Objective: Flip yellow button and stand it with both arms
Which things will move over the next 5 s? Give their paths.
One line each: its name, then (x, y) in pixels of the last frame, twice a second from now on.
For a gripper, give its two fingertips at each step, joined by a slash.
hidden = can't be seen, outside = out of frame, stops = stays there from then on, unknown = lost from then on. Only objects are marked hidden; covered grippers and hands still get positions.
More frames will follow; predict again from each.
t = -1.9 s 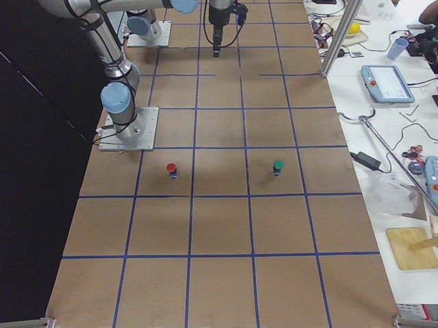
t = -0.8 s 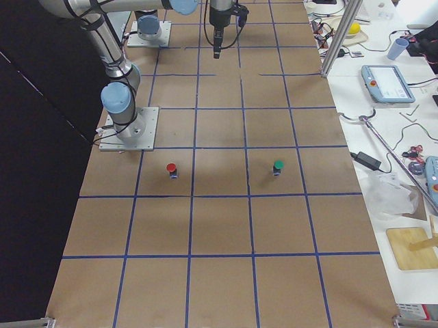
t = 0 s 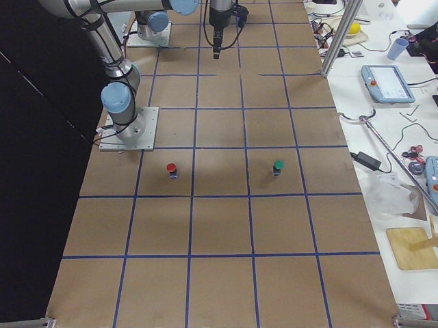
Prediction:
robot's left gripper: outside/(227, 5) (221, 3)/(224, 9) (222, 6)/(224, 11) (223, 7)/(224, 10) (228, 3)/(229, 6) (231, 12)/(231, 13) (233, 22)/(234, 20) (231, 18)/(233, 11) (232, 10)/(233, 1) stops
robot's right gripper: (218, 45)/(216, 58) (217, 45)/(215, 58) (218, 45)/(216, 59) (217, 45)/(216, 58) (217, 46)/(215, 59) (222, 36)/(217, 52) (236, 15)/(224, 32) (247, 8)/(231, 24) (245, 8)/(227, 21) (239, 3)/(221, 16) (242, 1)/(224, 14)

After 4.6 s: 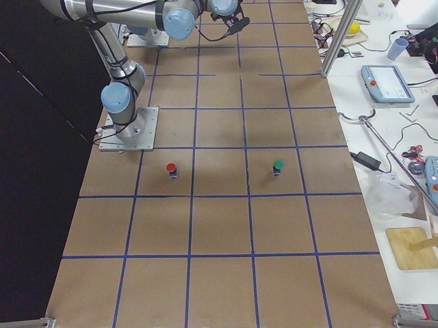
robot's right gripper: (239, 2)/(221, 14) (241, 2)/(223, 14) (240, 4)/(223, 15) (241, 1)/(225, 12) (240, 2)/(226, 11) (237, 4)/(229, 9) (237, 4)/(229, 9) (237, 4)/(229, 9) (237, 4)/(229, 10) (241, 2)/(224, 13) (241, 3)/(224, 14)

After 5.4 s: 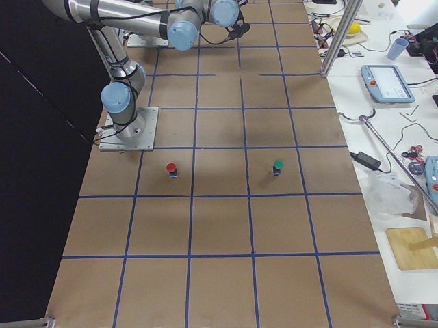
yellow push button: hidden hidden hidden hidden hidden hidden (224, 98) (225, 118) (226, 139) (227, 158) (224, 166)
robot's left gripper: (235, 7)/outside (235, 7)/outside (235, 7)/outside (235, 9)/outside (240, 9)/outside (243, 14)/(245, 4) (245, 14)/(249, 11) outside/(245, 4) outside outside outside
robot's right gripper: (240, 4)/(225, 13) (237, 5)/(228, 10) (237, 5)/(228, 10) (238, 7)/(230, 12) (243, 30)/(236, 37) (230, 64)/(229, 72) (227, 88)/(231, 96) (227, 116)/(233, 122) (226, 138)/(235, 141) (226, 151)/(235, 152) (221, 160)/(230, 159)

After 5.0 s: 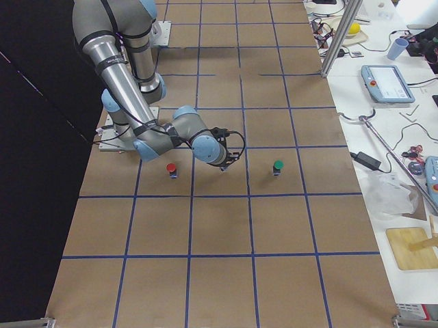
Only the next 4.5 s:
robot's right gripper: (222, 159)/(231, 159) (219, 164)/(228, 163) (216, 164)/(228, 163) (212, 161)/(232, 161) (213, 143)/(232, 151) (218, 113)/(232, 127) (224, 80)/(227, 97) (220, 60)/(218, 76) (214, 46)/(213, 60) (210, 41)/(210, 54)

